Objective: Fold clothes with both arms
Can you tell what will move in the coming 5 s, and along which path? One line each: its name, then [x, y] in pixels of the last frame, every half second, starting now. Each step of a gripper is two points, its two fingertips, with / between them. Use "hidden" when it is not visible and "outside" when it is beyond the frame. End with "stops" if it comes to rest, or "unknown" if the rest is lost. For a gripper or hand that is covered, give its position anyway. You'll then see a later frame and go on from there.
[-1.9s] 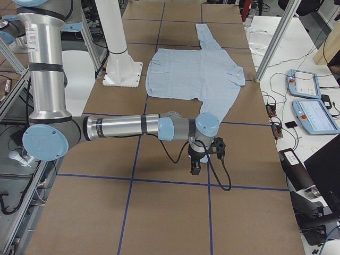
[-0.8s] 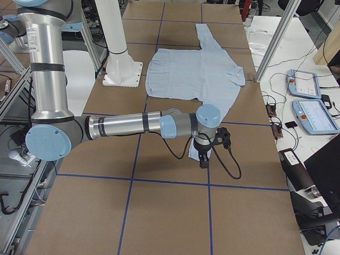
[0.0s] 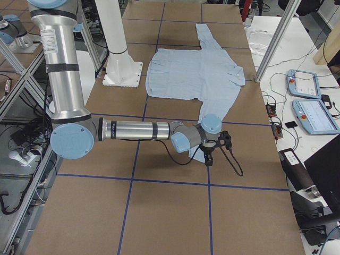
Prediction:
robot's right gripper: [203, 148]/[207, 163] [206, 147]/[210, 161] [205, 149]/[209, 162] [206, 151]/[210, 163] [205, 153]/[208, 163] [204, 154]/[207, 165] [205, 158]/[206, 161] [206, 157]/[206, 157] [210, 141]/[210, 142] [219, 111]/[219, 111] [218, 84]/[218, 84]

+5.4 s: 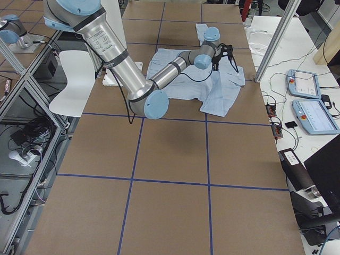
robot's left gripper: outside outside outside/[194, 0] outside/[194, 1] outside/[194, 1] outside/[196, 1] [199, 1]/[200, 4] [198, 13]/[201, 15] [198, 20]/[200, 23] [197, 24]/[199, 26] [196, 24]/[198, 26]
robot's right gripper: [217, 71]/[217, 71] [213, 58]/[213, 58] [210, 50]/[210, 50] [208, 53]/[208, 54] [211, 50]/[211, 52] [211, 44]/[213, 53] [211, 49]/[212, 58] [205, 62]/[207, 71] [203, 68]/[206, 76] stops

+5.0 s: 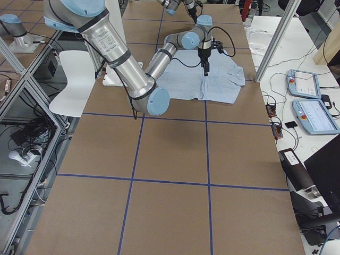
robot's left gripper: [196, 24]/[198, 26] [195, 24]/[197, 26] [196, 24]/[197, 26] [196, 24]/[197, 25] [197, 25]/[197, 25] [202, 23]/[202, 23] [213, 24]/[213, 24] [214, 38]/[214, 38] [207, 48]/[207, 48] [202, 54]/[202, 54] [202, 62]/[202, 62]
robot's right gripper: [203, 68]/[206, 76] [203, 68]/[206, 76] [203, 68]/[205, 76] [202, 69]/[205, 77] [201, 69]/[204, 77] [198, 71]/[201, 80] [194, 77]/[196, 86] [188, 87]/[190, 96] [186, 91]/[188, 101] stops

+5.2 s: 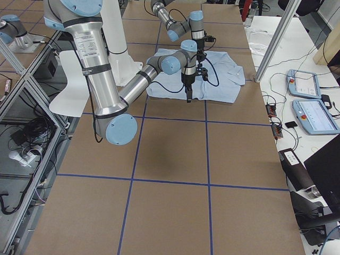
robot's left gripper: [201, 67]/[201, 67] [197, 74]/[198, 74] [194, 75]/[197, 76] [189, 65]/[193, 67] [183, 53]/[186, 56] [181, 50]/[184, 54] stops
robot's right gripper: [187, 93]/[189, 102] [187, 93]/[189, 102] [187, 93]/[189, 103] [186, 90]/[188, 100] [175, 85]/[175, 95] [163, 82]/[162, 92] [155, 88]/[154, 97] [153, 92]/[152, 101] [151, 94]/[150, 100] stops

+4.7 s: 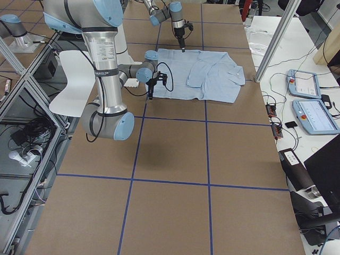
robot's left gripper: [181, 49]/[184, 53] [182, 48]/[184, 52] [182, 48]/[184, 52] [182, 48]/[184, 52] [179, 45]/[181, 49] [172, 45]/[174, 50] [165, 49]/[166, 54] [163, 49]/[164, 54] [160, 49]/[161, 54] stops
robot's right gripper: [151, 95]/[151, 99] [152, 95]/[151, 100] [152, 96]/[151, 100] [152, 97]/[152, 97] [153, 92]/[153, 92] [153, 89]/[153, 89] stops

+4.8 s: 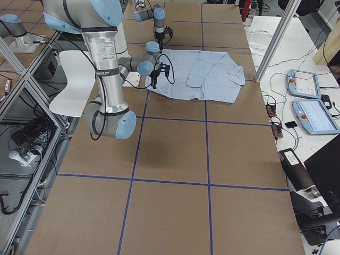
light blue shirt: [195, 75] [195, 75] [196, 74] [197, 74] [198, 74] [199, 74] [201, 74] [202, 74] [205, 73] [209, 74] [213, 75]
robot's left gripper: [160, 50]/[161, 53] [160, 51]/[160, 53] [161, 51]/[161, 51] [161, 46]/[161, 46] [162, 45]/[162, 45] [163, 46]/[163, 46] [163, 45]/[163, 45] [167, 44]/[167, 44] [178, 37]/[178, 37] [193, 37]/[193, 37] [206, 36]/[206, 36]
robot's right gripper: [155, 89]/[155, 89] [155, 89]/[155, 89] [156, 88]/[156, 88] [160, 86]/[160, 86] [162, 85]/[162, 85] [164, 86]/[164, 86] [166, 87]/[166, 87] [169, 85]/[169, 86] [178, 82]/[178, 82] [192, 78]/[192, 78] [207, 79]/[207, 79]

